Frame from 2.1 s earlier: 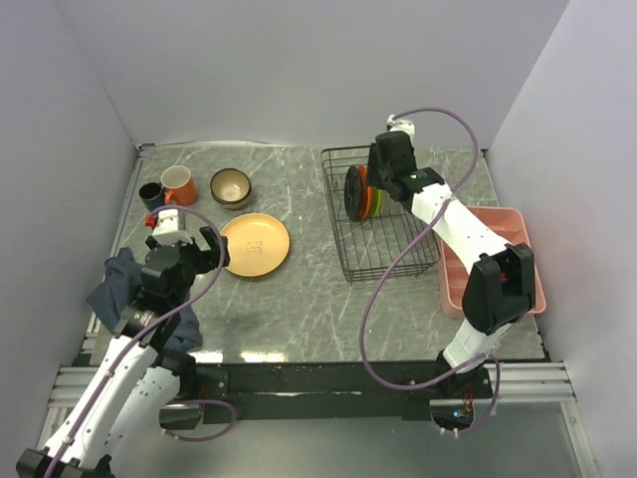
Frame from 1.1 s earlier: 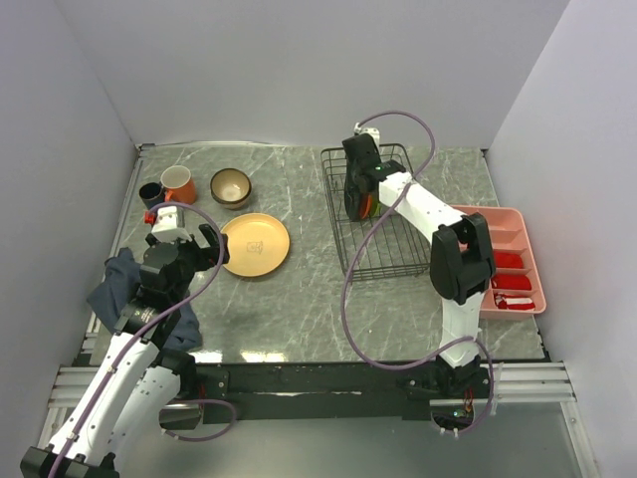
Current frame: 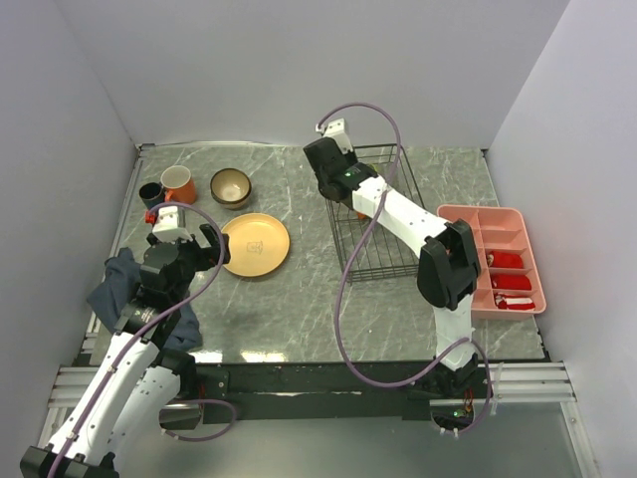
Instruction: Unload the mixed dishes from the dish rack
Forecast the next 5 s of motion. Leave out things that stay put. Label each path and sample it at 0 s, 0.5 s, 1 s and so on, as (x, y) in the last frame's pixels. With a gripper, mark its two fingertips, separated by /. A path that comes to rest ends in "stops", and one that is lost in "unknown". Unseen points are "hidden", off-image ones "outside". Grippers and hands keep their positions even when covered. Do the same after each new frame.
black plate: (342, 178) (332, 172) (304, 183) (267, 220) (254, 243) (254, 248) stops
robot's right gripper: (358, 174)/(360, 173) (355, 163)/(356, 163) (324, 181)/(326, 181) (278, 219)/(280, 219) (273, 241)/(275, 242) (262, 239)/(275, 241) (271, 231)/(298, 230) (306, 188)/(335, 183) (349, 175)/(371, 173) (356, 184)/(370, 182) (370, 185)/(372, 185)

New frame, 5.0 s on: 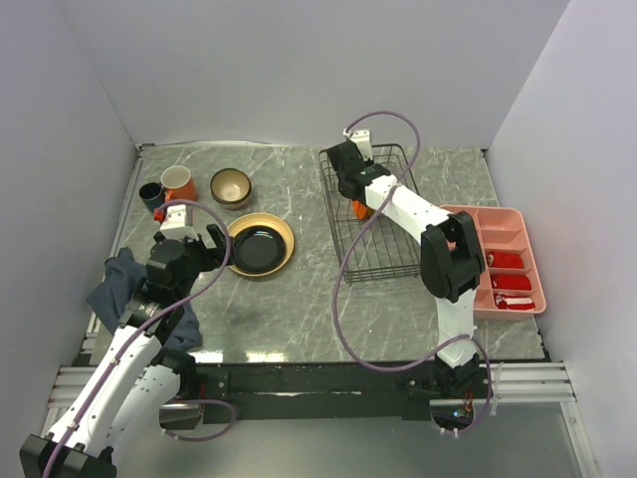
orange plate: (361, 192) (361, 183) (361, 174) (359, 176) (339, 198) (320, 221) (313, 228) (293, 232) (274, 239) (261, 246) (260, 250)
robot's left gripper: (198, 242)/(232, 237) (199, 242)/(233, 238) (200, 242)/(233, 238) (205, 244)/(238, 240) (236, 234)/(265, 231) (267, 233)/(290, 229) (287, 231)/(287, 231) (269, 235)/(269, 235) (244, 240)/(244, 240) (237, 250)/(238, 250) (221, 258)/(242, 246)
robot's right gripper: (370, 185)/(372, 185) (375, 182)/(375, 181) (374, 172)/(375, 172) (382, 158)/(383, 158) (371, 186)/(372, 185) (347, 217)/(347, 217) (338, 228)/(339, 228) (340, 218)/(366, 221) (366, 194)/(400, 197) (365, 192)/(398, 193) (362, 188)/(393, 188)

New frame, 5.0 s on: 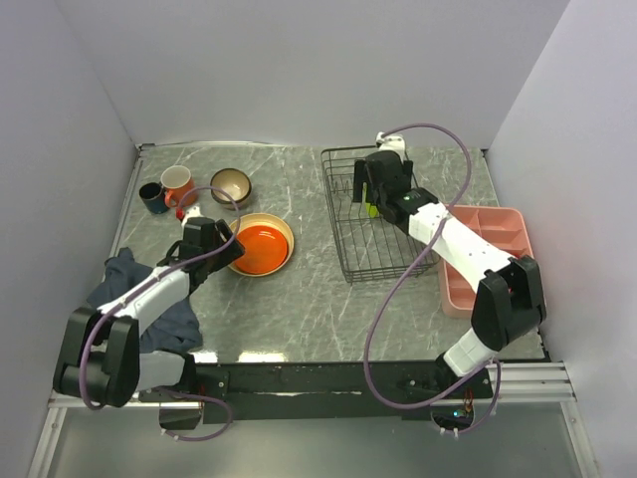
green plate: (373, 190) (373, 190) (373, 190) hidden hidden hidden (368, 170) (352, 191) (327, 215) (315, 222) (300, 227)
robot's left gripper: (222, 258)/(242, 247) (206, 242)/(236, 232) (192, 242)/(225, 236) (194, 242)/(227, 236) (194, 242)/(227, 236) (195, 243)/(228, 237) (204, 245)/(236, 241) (233, 239)/(260, 234) (266, 232)/(291, 228) (280, 230)/(291, 226) (285, 229)/(286, 229)
robot's right gripper: (362, 189)/(393, 189) (365, 184)/(388, 184) (373, 182)/(384, 181) (381, 186)/(384, 186) (383, 178)/(385, 177) (384, 167)/(385, 166) (390, 159)/(392, 159) (371, 189)/(373, 190) (342, 219)/(343, 219) (332, 221)/(333, 221) (325, 221)/(338, 226)

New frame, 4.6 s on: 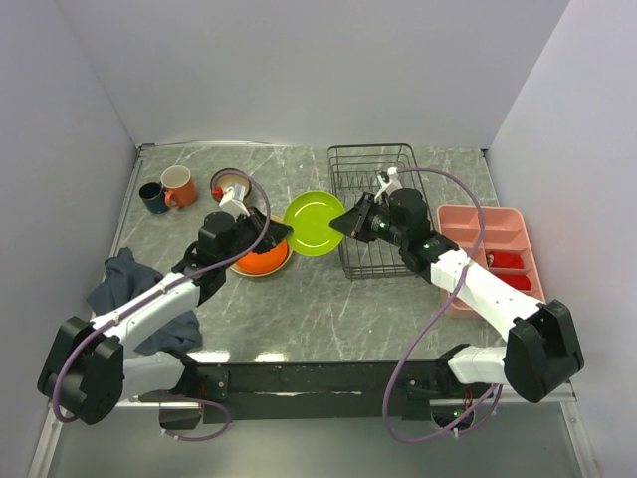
green plate: (315, 223) (295, 229) (276, 234) (263, 244) (258, 249) stops
robot's left gripper: (288, 228)/(290, 227) (278, 231)/(278, 231) (250, 235)/(250, 235) (234, 254)/(237, 252) (219, 255)/(243, 239) (193, 240)/(224, 230) (187, 246)/(220, 238) (187, 244)/(221, 237) (187, 244)/(221, 237) (188, 245)/(221, 237) (199, 246)/(232, 240)
robot's right gripper: (331, 223)/(332, 223) (324, 221)/(344, 227) (332, 220)/(357, 225) (339, 221)/(367, 225) (355, 211)/(387, 215) (371, 180)/(403, 181) (381, 177)/(399, 175) (388, 181)/(397, 180) (397, 178)/(399, 178) (395, 165)/(397, 165) (400, 152)/(402, 152)

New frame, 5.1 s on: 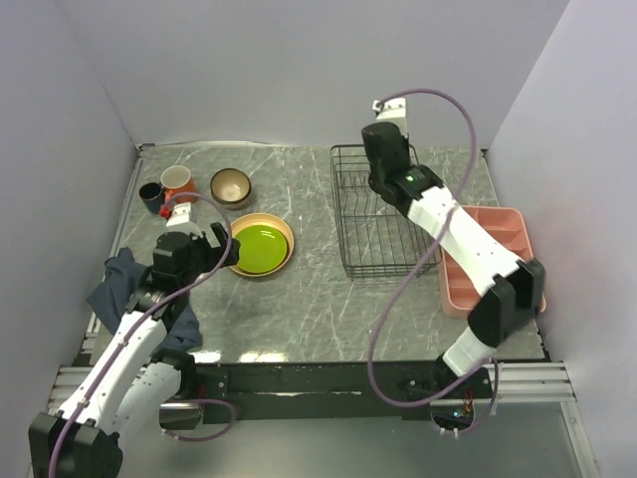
clear plate: hidden (320, 218) (312, 223) (304, 228) (287, 234) (259, 241) (258, 247) stops
robot's left gripper: (206, 248)/(238, 242) (239, 232)/(267, 228) (263, 234)/(287, 231) (282, 234)/(282, 234) (264, 238)/(264, 238) (235, 250)/(236, 250) (224, 259)/(248, 247) (208, 245)/(238, 237) (195, 245)/(228, 240) stops
robot's right gripper: (397, 156)/(399, 156) (352, 196)/(354, 197) (326, 220)/(328, 220) (324, 223)/(326, 223) (320, 216)/(343, 221) (353, 210)/(384, 215) (386, 196)/(421, 203) (400, 179)/(434, 187) (396, 183)/(423, 185) (408, 189)/(416, 190) (415, 189)/(416, 189)

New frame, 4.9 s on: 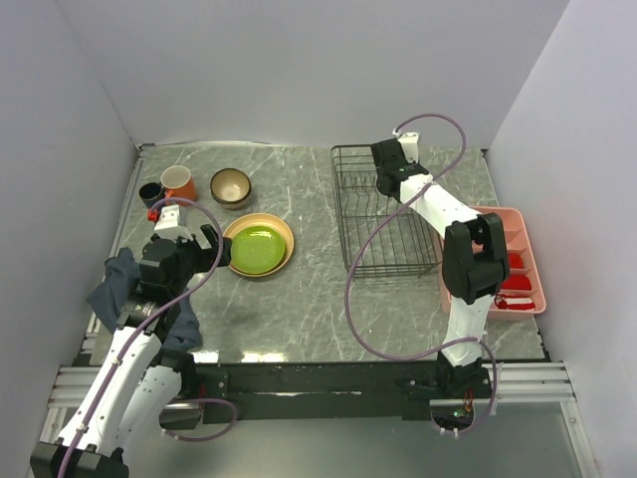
clear plate: hidden hidden (401, 159) (369, 184) (340, 207) (329, 217) (308, 221) (284, 224) (262, 228) (260, 236) (257, 245)
robot's left gripper: (197, 244)/(229, 239) (197, 243)/(229, 239) (206, 246)/(237, 241) (236, 232)/(264, 228) (269, 229)/(294, 227) (286, 227)/(303, 226) (297, 226)/(297, 226) (284, 231)/(284, 231) (242, 245)/(242, 245) (238, 262)/(238, 261) (234, 269)/(245, 250)
robot's right gripper: (414, 189)/(415, 189) (418, 180)/(419, 180) (425, 162)/(426, 163) (395, 189)/(396, 189) (361, 215)/(362, 216) (352, 223)/(353, 223) (349, 227)/(350, 227) (335, 228)/(358, 231) (340, 227)/(365, 231) (344, 228)/(371, 232) (345, 228)/(372, 231)

